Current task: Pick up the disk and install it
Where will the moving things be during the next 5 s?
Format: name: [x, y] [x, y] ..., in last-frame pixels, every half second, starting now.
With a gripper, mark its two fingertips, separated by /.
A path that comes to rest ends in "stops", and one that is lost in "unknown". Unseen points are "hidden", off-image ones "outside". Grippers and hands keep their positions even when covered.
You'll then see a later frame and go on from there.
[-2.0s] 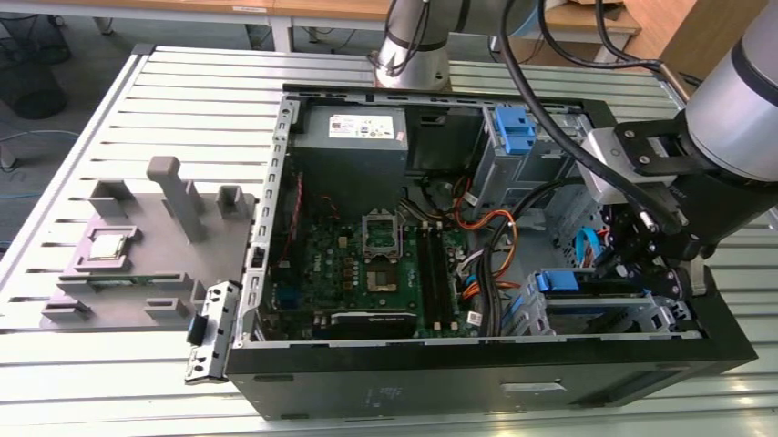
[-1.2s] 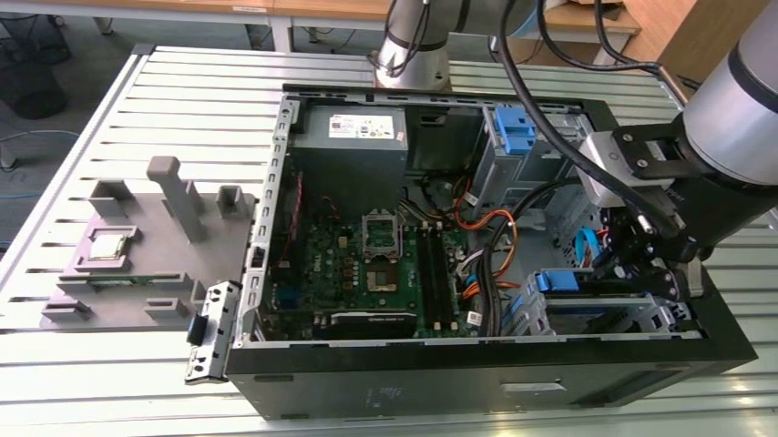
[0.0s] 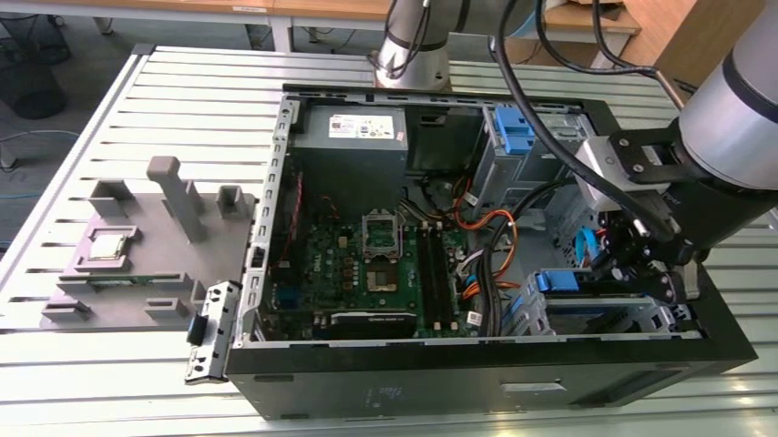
gripper: [612, 267]/[615, 273] [611, 269]/[614, 274] [610, 268]/[613, 275] [608, 262]/[617, 281] [612, 258]/[620, 277] [614, 255]/[623, 274] [617, 251]/[626, 270] [618, 251]/[627, 270] [613, 251]/[622, 270] stops

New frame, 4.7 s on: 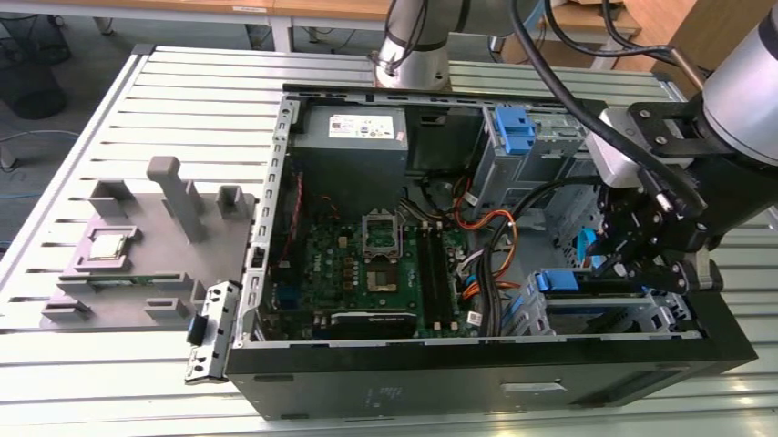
gripper: [606, 252]/[614, 271] [609, 252]/[618, 271] [615, 252]/[623, 271] [617, 252]/[624, 271] [617, 252]/[625, 271] [618, 251]/[626, 270] stops

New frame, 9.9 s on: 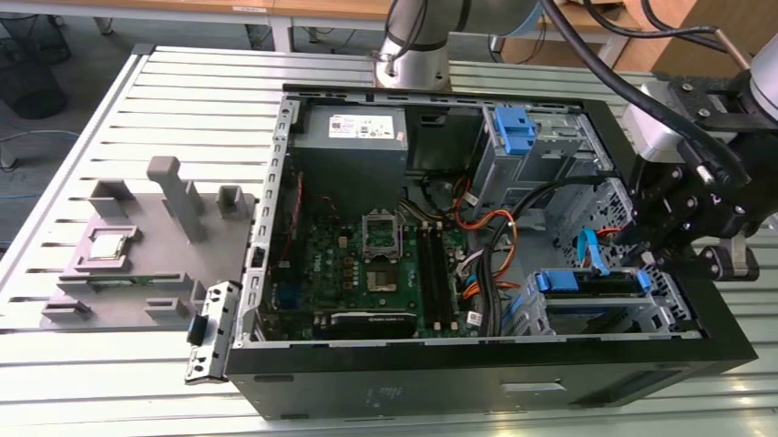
gripper: [633, 240]/[641, 260] [633, 234]/[641, 253] [630, 228]/[638, 246] [629, 221]/[637, 240] [629, 214]/[636, 232] [632, 212]/[639, 229] [634, 210]/[641, 227] [639, 209]/[646, 226] [644, 211]/[651, 228] stops

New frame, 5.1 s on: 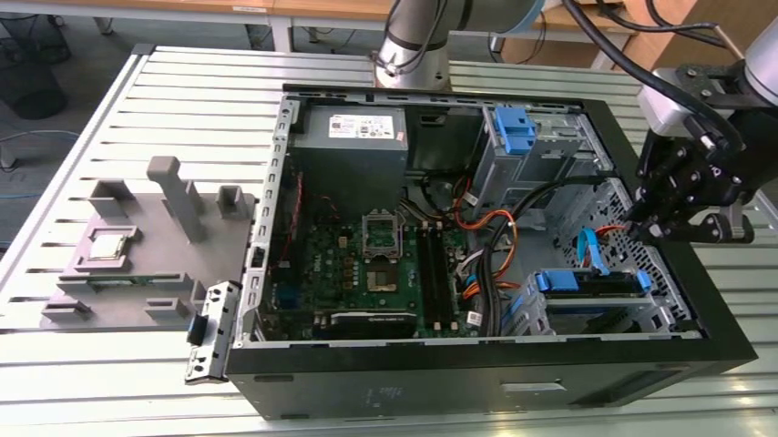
gripper: [643, 216]/[651, 233] [640, 218]/[647, 235] [636, 224]/[644, 241] [634, 228]/[642, 245] [634, 229]/[642, 246] [634, 230]/[641, 245] [636, 234]/[640, 241] [636, 234]/[640, 241] [634, 238]/[638, 246] [631, 244]/[635, 252] [631, 250]/[635, 258]

